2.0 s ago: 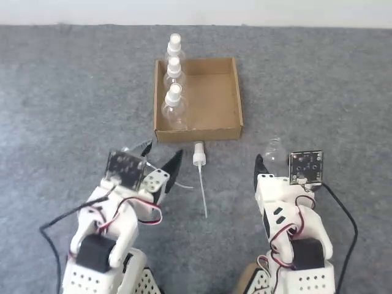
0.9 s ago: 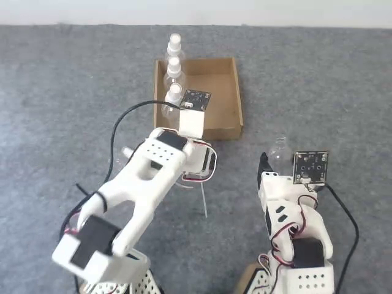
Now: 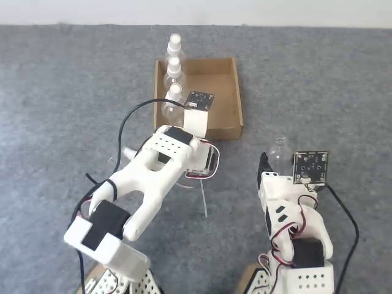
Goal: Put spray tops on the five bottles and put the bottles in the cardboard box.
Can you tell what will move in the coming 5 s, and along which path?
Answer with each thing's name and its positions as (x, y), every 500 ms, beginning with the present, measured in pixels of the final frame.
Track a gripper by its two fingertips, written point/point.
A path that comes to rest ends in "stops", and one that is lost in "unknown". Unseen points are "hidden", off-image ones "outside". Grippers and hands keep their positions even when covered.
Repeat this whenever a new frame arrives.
white spray top with dip tube: (200, 170) (199, 171) (199, 170) (200, 170) (200, 170) (200, 170) (199, 170) (199, 170) (196, 170) (194, 171) (187, 178)
left gripper: (191, 161)/(209, 165) (192, 161)/(205, 164) (190, 157)/(205, 160) (189, 154)/(212, 159) (190, 153)/(217, 158) (190, 156)/(208, 159) (194, 157)/(205, 159) (193, 157)/(204, 159) (192, 158)/(203, 161) (191, 160)/(202, 163) (189, 165)/(198, 172)

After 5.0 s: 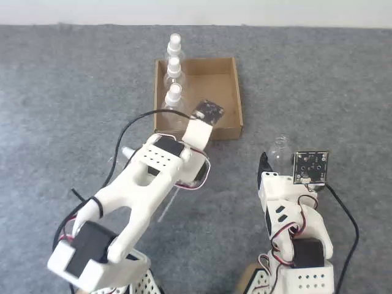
white spray top with dip tube: (187, 178) (192, 187) (192, 183) (198, 183) (196, 183) (184, 169) (156, 147) (122, 142) (100, 137) (92, 124) (97, 113)
clear plastic bottle: (279, 159) (279, 159) (279, 159) (279, 159) (279, 159) (270, 160) (242, 164) (210, 170) (195, 176) (192, 179) (196, 177)
left gripper: (189, 165)/(198, 172) (194, 176)/(203, 186) (195, 173)/(205, 183) (202, 172)/(210, 181) (201, 169)/(210, 177) (186, 157)/(198, 164) (152, 142)/(169, 145) (112, 137)/(133, 134) (87, 131)/(108, 125) (76, 120)/(98, 111) (78, 110)/(102, 99)
right gripper: (264, 152)/(293, 154) (264, 152)/(293, 154) (264, 152)/(293, 154) (264, 152)/(293, 154) (264, 152)/(293, 154) (254, 154)/(283, 153) (224, 160)/(253, 152) (189, 165)/(217, 149) (172, 173)/(198, 153) (170, 178)/(195, 157) (175, 174)/(201, 155)

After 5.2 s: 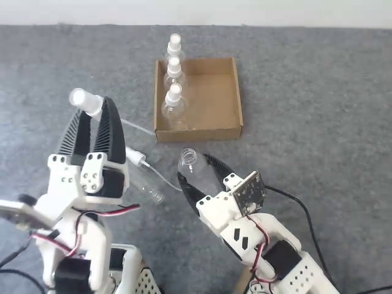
white spray top with dip tube: (102, 110) (102, 110) (130, 116) (143, 122) (158, 128) (177, 138) (185, 147) (190, 154) (193, 159) (205, 153) (213, 147)
clear plastic bottle: (199, 175) (199, 175) (199, 175) (199, 175) (199, 175) (199, 175) (199, 175) (200, 175) (201, 175) (212, 169) (218, 165)
left gripper: (83, 107)/(107, 97) (83, 107)/(108, 97) (111, 113)/(138, 105) (124, 115)/(149, 108) (140, 119)/(164, 116) (163, 125)/(185, 126) (172, 129)/(193, 134) (167, 131)/(193, 139) (154, 131)/(187, 139) (147, 131)/(182, 138) (140, 139)/(174, 146)
right gripper: (178, 172)/(204, 154) (178, 172)/(204, 154) (178, 173)/(203, 154) (178, 173)/(203, 154) (178, 173)/(203, 154) (178, 174)/(203, 154) (178, 174)/(203, 155) (178, 174)/(204, 155) (179, 173)/(205, 154) (191, 164)/(217, 147) (198, 158)/(226, 144)

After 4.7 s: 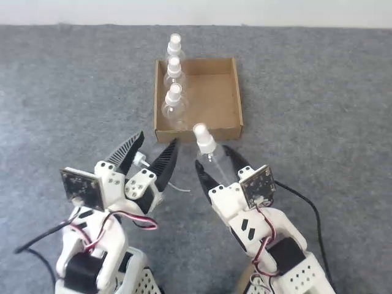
white spray top with dip tube: (211, 149) (214, 146) (217, 138) (221, 131) (212, 126) (201, 122) (194, 123) (193, 131) (198, 132) (215, 126) (231, 115)
clear plastic bottle: (217, 166) (219, 164) (221, 157) (223, 152) (215, 147) (205, 141) (194, 138) (185, 136) (187, 134) (207, 131) (227, 124)
left gripper: (142, 130)/(177, 138) (138, 145)/(173, 151) (140, 146)/(146, 148) (141, 147)/(146, 148) (147, 147)/(160, 154) (154, 148)/(179, 162) (156, 148)/(188, 165) (152, 146)/(183, 162) (144, 145)/(177, 155) (127, 144)/(163, 146) (112, 143)/(148, 139)
right gripper: (196, 160)/(224, 145) (200, 157)/(227, 144) (200, 149)/(231, 135) (201, 140)/(232, 125) (193, 135)/(224, 121) (183, 132)/(214, 118) (175, 133)/(207, 118) (172, 138)/(206, 122) (178, 137)/(211, 124) (195, 131)/(227, 121) (210, 119)/(243, 111)

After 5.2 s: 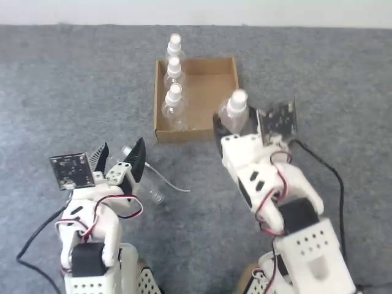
white spray top with dip tube: (235, 109) (226, 89) (221, 72) (217, 57) (213, 50) (222, 53) (221, 53) (221, 55) stops
clear plastic bottle: (233, 121) (225, 102) (221, 85) (217, 70) (214, 63) (222, 66) (221, 67) (221, 69) (223, 71) stops
right gripper: (215, 113)/(248, 106) (208, 97)/(238, 91) (206, 80)/(235, 75) (204, 65)/(230, 59) (200, 59)/(226, 53) (208, 59)/(234, 56) (207, 59)/(233, 56) (207, 61)/(233, 58) (207, 62)/(234, 59) (207, 68)/(235, 64) (208, 74)/(235, 70)

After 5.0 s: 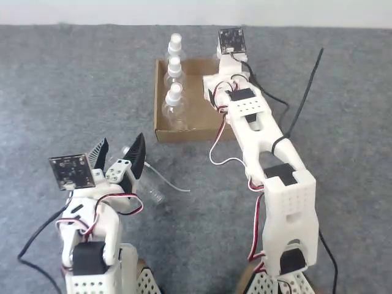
left gripper: (105, 138)/(141, 132) (105, 138)/(141, 132) (104, 138)/(139, 132) (97, 138)/(133, 130) (91, 138)/(127, 129) (90, 138)/(126, 129) (85, 140)/(121, 129) (69, 144)/(105, 131) (68, 146)/(105, 139) (74, 150)/(108, 150) (80, 149)/(109, 159)
right gripper: (208, 74)/(235, 70) (212, 79)/(239, 75) (217, 85)/(244, 81) (225, 97)/(253, 93) (234, 109)/(262, 105) (242, 130)/(272, 125) (244, 149)/(275, 144) (242, 156)/(273, 151) (241, 158)/(271, 153) stops

